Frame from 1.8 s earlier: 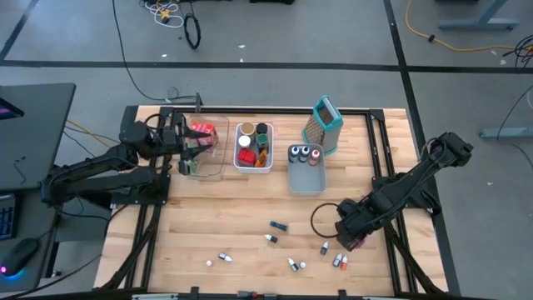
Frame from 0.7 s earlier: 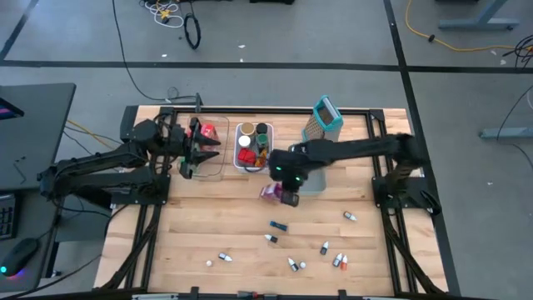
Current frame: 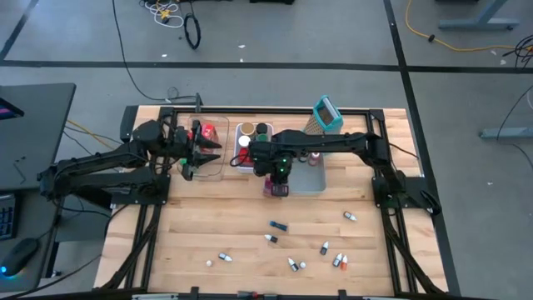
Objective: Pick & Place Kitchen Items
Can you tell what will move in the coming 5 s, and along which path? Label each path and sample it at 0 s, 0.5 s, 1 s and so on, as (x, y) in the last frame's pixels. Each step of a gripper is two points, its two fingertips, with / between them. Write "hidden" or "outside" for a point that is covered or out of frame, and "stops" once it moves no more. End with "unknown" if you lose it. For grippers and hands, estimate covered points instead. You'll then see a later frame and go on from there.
pink box: (272, 186) (270, 188) (269, 188) (269, 188) (269, 188) (269, 188) (268, 188) (267, 186) (252, 174) (226, 160) (204, 152)
robot's left gripper: (222, 146)/(221, 155) (222, 148)/(221, 157) (230, 155)/(228, 163) (246, 160)/(245, 168) (267, 172)/(266, 181) (269, 173)/(269, 181) (265, 177)/(265, 184) (264, 181)/(264, 181) (252, 171)/(252, 172) (213, 148)/(213, 148) (201, 152)/(201, 152)
robot's right gripper: (277, 184)/(277, 182) (271, 182)/(272, 175) (282, 192)/(280, 184) (305, 202)/(303, 195) (316, 204)/(313, 196) (315, 202)/(312, 194) (312, 193)/(311, 185) stops

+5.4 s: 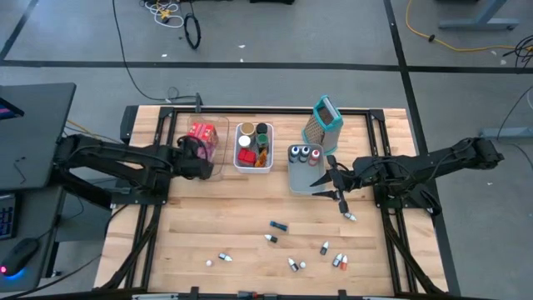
robot's left gripper: (198, 159)/(199, 160) (198, 157)/(202, 160) (213, 158)/(216, 162) (226, 198)/(226, 203) (229, 223)/(228, 227) (232, 225)/(231, 230) (246, 233)/(244, 238) (253, 226)/(252, 231) (253, 227)/(252, 232) (255, 223)/(254, 228) (255, 222)/(255, 227)
robot's right gripper: (312, 194)/(310, 186) (311, 191)/(310, 183) (311, 192)/(310, 184) (311, 192)/(310, 184) (311, 192)/(310, 184) (311, 192)/(310, 184) (311, 191)/(310, 184) (310, 191)/(309, 183) (310, 191)/(309, 183) (309, 189)/(308, 181) (304, 201)/(301, 193)

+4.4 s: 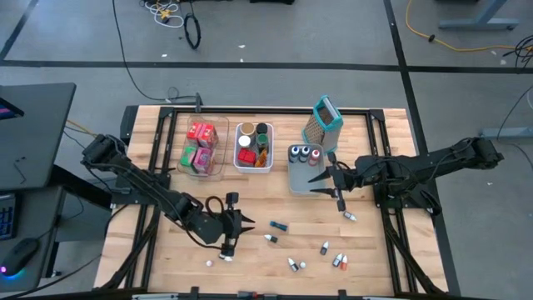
dark teal tube: (278, 226) (278, 226) (278, 226) (278, 226) (278, 226) (281, 222) (285, 218) (301, 185) hidden hidden hidden
robot's right gripper: (310, 190)/(308, 182) (306, 194)/(304, 186) (289, 219)/(283, 206) (278, 235)/(276, 222) (278, 230)/(279, 219) (280, 230)/(280, 223) (280, 226)/(281, 223) (307, 177)/(308, 174) (305, 176)/(307, 173) (305, 176)/(309, 169) (312, 180)/(316, 171)

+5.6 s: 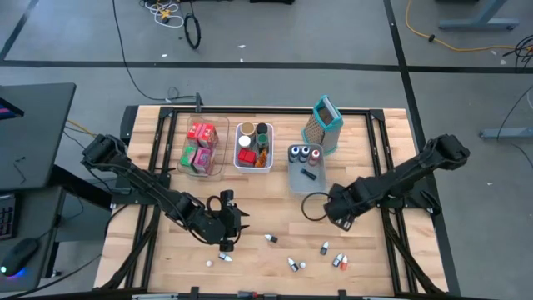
robot's left gripper: (249, 216)/(249, 225) (249, 216)/(249, 226) (249, 216)/(249, 226) (249, 216)/(249, 226) (249, 216)/(249, 226) (249, 216)/(249, 226) (249, 216)/(249, 226) (250, 217)/(250, 226) (250, 217)/(250, 227) (248, 224)/(247, 234) (224, 257)/(220, 266)
robot's right gripper: (345, 211)/(352, 200) (350, 224)/(356, 215) (347, 217)/(353, 209) (347, 216)/(351, 211) (335, 209)/(337, 204) (301, 184)/(303, 179) (294, 172)/(297, 168) (303, 176)/(308, 172) (291, 178)/(296, 171) (279, 193)/(282, 185) (278, 208)/(279, 198)

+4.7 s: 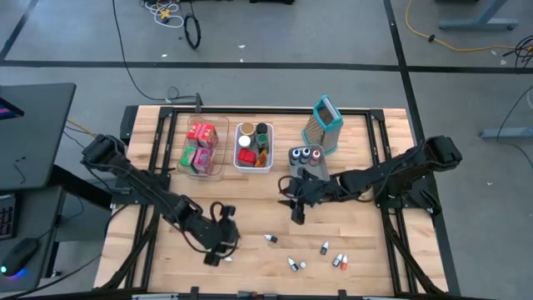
dark dropper bottle with white cap: (225, 257) (225, 257) (225, 257) (225, 257) (226, 257) (231, 256) (241, 255) (243, 260) stops
robot's left gripper: (241, 238)/(239, 248) (215, 259)/(211, 268) (212, 262)/(209, 271) (212, 259)/(209, 267) (215, 258)/(214, 261) (226, 254)/(225, 257) (240, 249)/(238, 252) (260, 220)/(258, 223) (273, 189)/(271, 192) (281, 179)/(280, 182) (281, 178)/(280, 181)

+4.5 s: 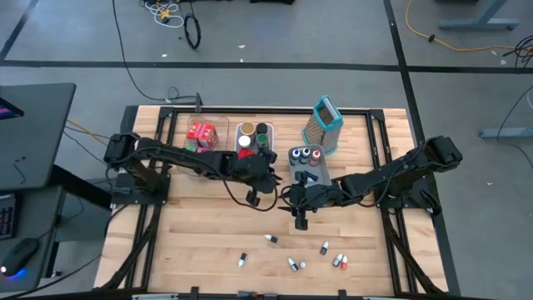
robot's left gripper: (281, 179)/(280, 182) (281, 178)/(280, 181) (280, 175)/(279, 178) (282, 177)/(281, 180) (282, 177)/(281, 181) (282, 177)/(281, 181) (282, 175)/(281, 182) (280, 167)/(279, 179) (280, 167)/(280, 178) (280, 169)/(280, 180) (264, 207)/(265, 218)
robot's right gripper: (278, 208)/(279, 198) (276, 205)/(276, 195) (290, 176)/(293, 167) (281, 181)/(284, 172) (281, 180)/(282, 174) (281, 180)/(282, 175) (282, 179)/(283, 175) (303, 171)/(305, 167) (311, 178)/(313, 173) (307, 175)/(311, 168) (300, 174)/(304, 166)

